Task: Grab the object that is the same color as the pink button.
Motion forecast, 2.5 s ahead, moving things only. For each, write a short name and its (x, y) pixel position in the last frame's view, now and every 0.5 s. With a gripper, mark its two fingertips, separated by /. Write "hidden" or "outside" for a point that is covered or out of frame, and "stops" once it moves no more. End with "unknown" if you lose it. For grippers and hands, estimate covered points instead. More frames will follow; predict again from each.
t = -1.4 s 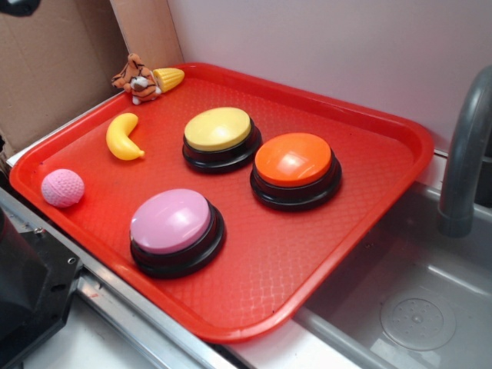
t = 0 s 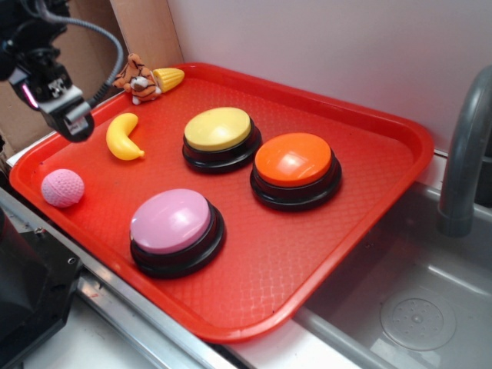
pink dimpled ball: (62, 188) (62, 188) (62, 188) (64, 184) (67, 178) (70, 173)
robot's right gripper: (54, 109)/(84, 131) (58, 146)/(90, 169) (54, 171)/(87, 196) (54, 184)/(87, 208) (56, 188)/(82, 203) (68, 166)/(94, 178)

